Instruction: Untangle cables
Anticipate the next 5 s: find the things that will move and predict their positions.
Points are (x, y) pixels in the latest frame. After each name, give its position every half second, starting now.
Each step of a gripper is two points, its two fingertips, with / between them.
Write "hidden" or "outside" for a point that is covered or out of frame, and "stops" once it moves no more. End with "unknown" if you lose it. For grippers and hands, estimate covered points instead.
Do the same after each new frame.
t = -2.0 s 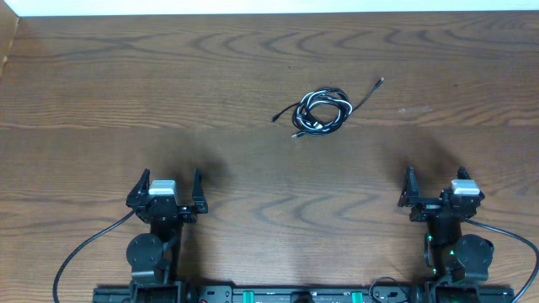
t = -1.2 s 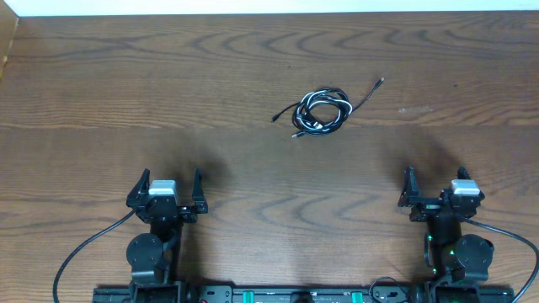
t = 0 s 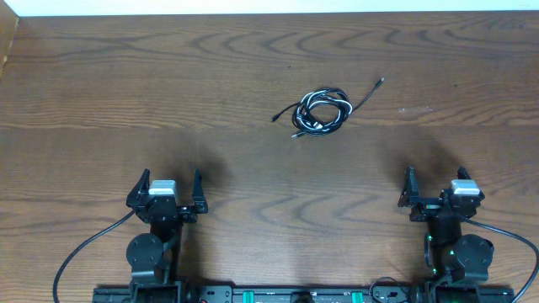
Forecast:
robot's left gripper: (153, 169)/(198, 170) (152, 169)/(198, 170) (160, 176)/(202, 175) (164, 170)/(205, 166) (175, 168)/(213, 164) (176, 169)/(213, 164) (176, 171)/(214, 161) (173, 158)/(211, 147) (184, 148)/(226, 143) (194, 134)/(237, 131) (204, 132)/(246, 129)

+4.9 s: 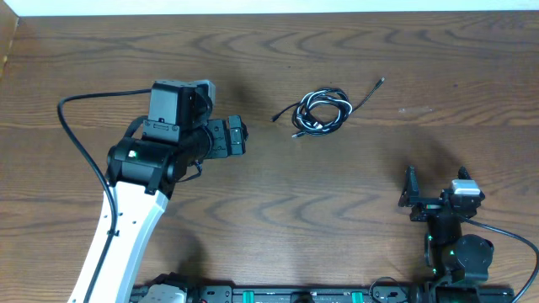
black cable: (323, 111) (323, 111) (323, 111) (323, 111) (323, 111) (323, 111) (322, 113) (317, 125) (312, 136) (306, 146) (297, 152)
white cable: (321, 109) (321, 109) (321, 109) (321, 109) (321, 109) (321, 109) (320, 112) (315, 124) (310, 135) (305, 146) (296, 154)
robot's left gripper: (204, 132)/(246, 129) (204, 131)/(247, 128) (205, 132)/(246, 127) (205, 134)/(246, 126) (225, 130)/(266, 125) (260, 123)/(298, 115) (290, 115)/(322, 102) (287, 112)/(312, 102) (306, 120)/(308, 119) (279, 149)/(280, 149) (256, 162)/(293, 149)

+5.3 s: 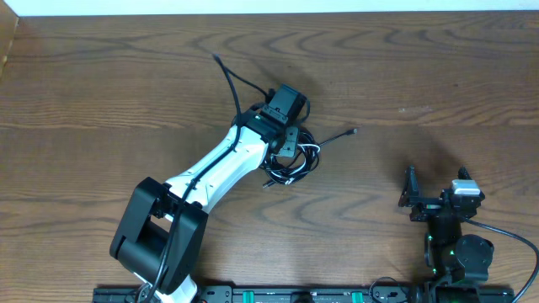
black cable: (291, 156) (291, 156) (291, 156) (291, 156) (291, 156) (293, 153) (296, 145) (303, 142) (312, 149) (322, 166) (326, 171)
white cable: (291, 158) (291, 158) (291, 158) (291, 158) (291, 158) (293, 155) (294, 145) (299, 138) (309, 143) (320, 157) (324, 163)
robot's left gripper: (266, 137)/(289, 141) (280, 154)/(281, 154) (289, 157)/(290, 156) (268, 142)/(291, 144) (264, 125)/(290, 142) (275, 137)/(280, 141) (274, 137)/(275, 137) (275, 127)/(277, 127) (286, 148)/(288, 147) (296, 159)/(298, 158) (301, 164)/(303, 164)

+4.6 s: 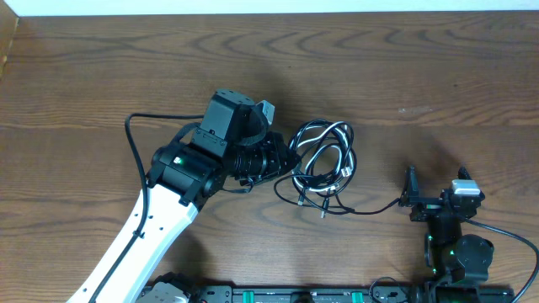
black cable: (324, 169) (326, 172) (315, 160) (315, 167) (314, 175) (319, 185) (325, 195) (325, 195) (326, 194) (331, 187) (331, 186)
white cable: (323, 160) (324, 163) (314, 151) (313, 160) (313, 169) (318, 180) (326, 188) (327, 189) (328, 187) (332, 181) (332, 179)
robot's left gripper: (300, 161)/(301, 160) (301, 165)/(303, 164) (290, 156)/(291, 155) (275, 150)/(277, 149) (274, 153)/(276, 153) (301, 171)/(302, 172) (306, 175)/(307, 176) (306, 176)/(307, 176) (306, 175)/(307, 175) (309, 170)/(311, 170) (311, 168)/(312, 168)
robot's right gripper: (410, 168)/(457, 169) (410, 168)/(457, 169) (383, 177)/(410, 172) (380, 180)/(395, 174) (377, 178)/(394, 175) (370, 178)/(381, 170) (372, 175)/(380, 170) (373, 174)/(381, 167) (374, 173)/(381, 167) (370, 174)/(376, 167) (359, 174)/(365, 167)

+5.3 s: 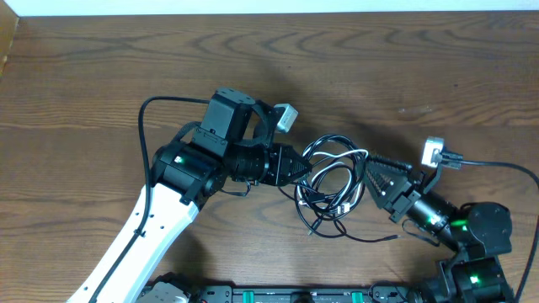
black cable: (332, 185) (331, 184) (328, 188) (313, 181) (307, 160) (320, 163) (335, 178) (345, 180) (358, 159) (371, 138) (361, 150)
white cable: (333, 178) (331, 175) (327, 179) (310, 173) (302, 154) (316, 158) (332, 172) (345, 173) (361, 152) (376, 131) (370, 139)
robot's left gripper: (310, 168)/(312, 168) (309, 170)/(311, 170) (303, 185)/(305, 185) (292, 170)/(294, 170) (281, 145)/(282, 145) (300, 155)/(301, 156) (319, 171)/(321, 172) (339, 185)/(340, 186) (336, 197)/(338, 198) (334, 206)/(335, 208) (278, 147)/(314, 153)
robot's right gripper: (359, 161)/(363, 156) (356, 148)/(356, 148) (378, 130)/(378, 130) (387, 134)/(394, 135) (343, 164)/(353, 159) (342, 166)/(348, 161) (347, 156)/(351, 157) (344, 140)/(344, 143) (340, 140)/(340, 139) (375, 116)/(375, 116) (361, 133)/(361, 133)

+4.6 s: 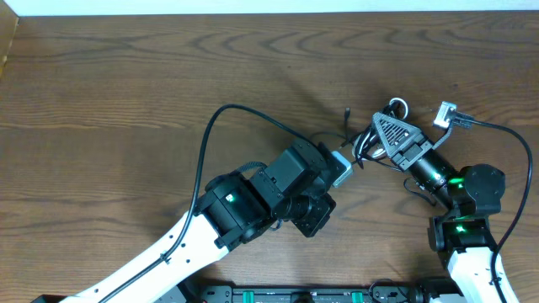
black cable: (371, 139) (359, 152) (349, 165) (345, 178) (346, 183) (348, 183) (345, 176) (331, 168) (330, 169) (340, 167) (348, 156)
white cable: (379, 132) (369, 140) (360, 148) (354, 159) (352, 166) (354, 166) (352, 160) (341, 151) (341, 150) (351, 149) (360, 141)
robot's left gripper: (333, 204)/(335, 205) (267, 142)/(306, 143) (280, 149)/(312, 142) (302, 154)/(326, 158) (321, 158)/(342, 167) (334, 156)/(352, 163) (342, 160)/(343, 161) (290, 132)/(291, 132) (257, 133)/(289, 124) (263, 149)/(297, 144) (278, 155)/(314, 154)
robot's right gripper: (376, 116)/(376, 116) (359, 135)/(359, 135) (352, 155)/(352, 155) (350, 163)/(349, 163) (350, 166)/(350, 165) (352, 170)/(351, 169) (353, 167)/(352, 166) (350, 160)/(350, 159) (344, 151)/(344, 151) (347, 136)/(347, 136) (361, 116)/(361, 116)

